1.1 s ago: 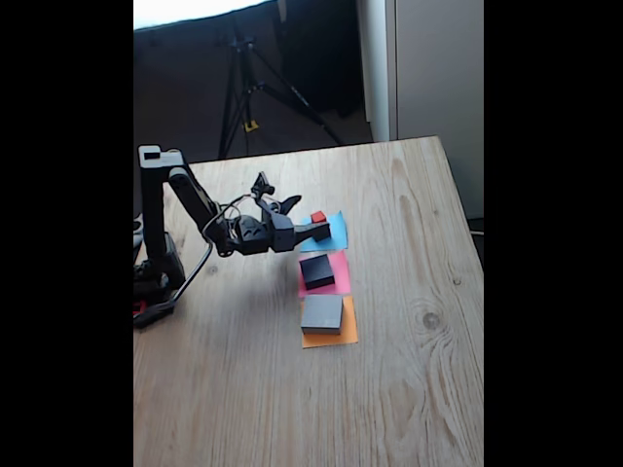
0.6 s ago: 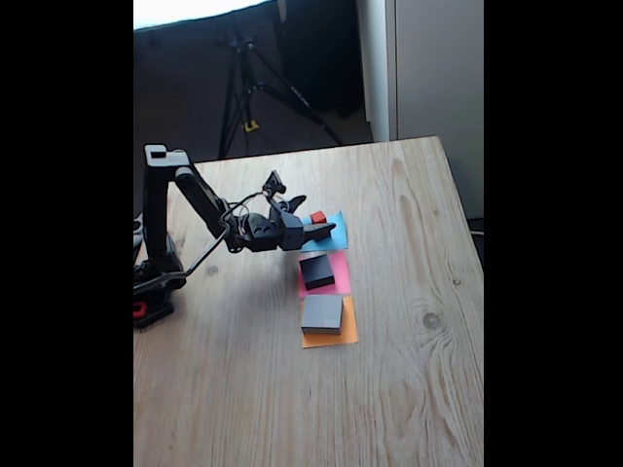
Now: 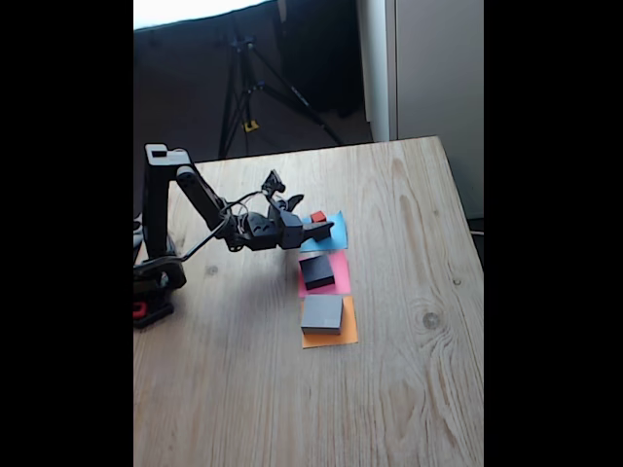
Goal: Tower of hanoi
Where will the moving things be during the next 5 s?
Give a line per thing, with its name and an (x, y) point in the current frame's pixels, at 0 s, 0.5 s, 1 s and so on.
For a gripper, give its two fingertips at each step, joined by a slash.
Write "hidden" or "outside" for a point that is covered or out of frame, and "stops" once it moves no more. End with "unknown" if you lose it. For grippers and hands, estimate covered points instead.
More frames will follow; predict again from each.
small red cube: (318, 219) (318, 219) (317, 218) (317, 218) (317, 218) (317, 218) (317, 216) (316, 211) (313, 206) (297, 190) (257, 166)
black robot gripper: (334, 223)/(304, 196) (334, 223)/(316, 203) (334, 222)/(324, 208) (332, 222)/(325, 210) (332, 222)/(326, 213) (332, 222)/(326, 213) (332, 220)/(326, 211) (331, 216)/(325, 207) (328, 211)/(323, 202) (310, 199)/(306, 188) (269, 180)/(269, 168)

